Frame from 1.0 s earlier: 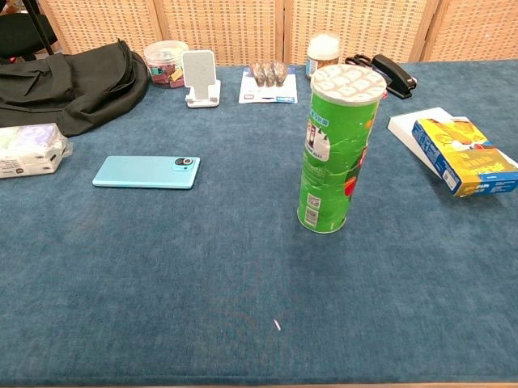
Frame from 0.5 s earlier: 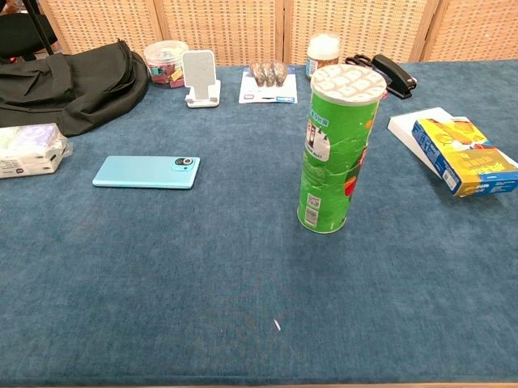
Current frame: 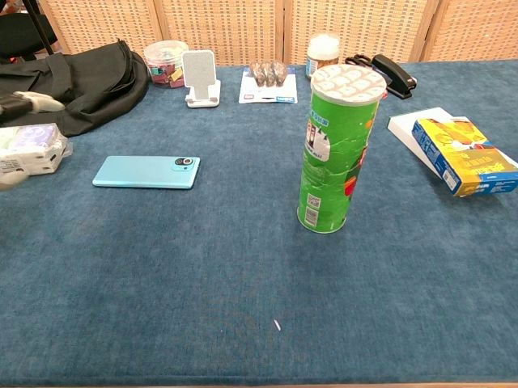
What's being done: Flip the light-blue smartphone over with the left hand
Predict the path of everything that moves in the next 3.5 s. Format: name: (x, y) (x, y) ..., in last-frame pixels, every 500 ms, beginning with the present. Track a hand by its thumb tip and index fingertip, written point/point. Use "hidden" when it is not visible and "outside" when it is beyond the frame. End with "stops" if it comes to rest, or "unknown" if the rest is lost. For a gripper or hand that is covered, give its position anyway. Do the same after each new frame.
light-blue smartphone: (147, 172) (147, 172) (147, 172) (147, 172) (147, 173) (146, 154) (149, 144) (155, 150)
left robot hand: (27, 175)/(64, 107) (99, 183)/(128, 121) (116, 189)/(145, 132) (125, 192)/(151, 137) (126, 190)/(150, 152) (116, 150)/(139, 144) (138, 118)/(157, 67) (121, 100)/(132, 16)

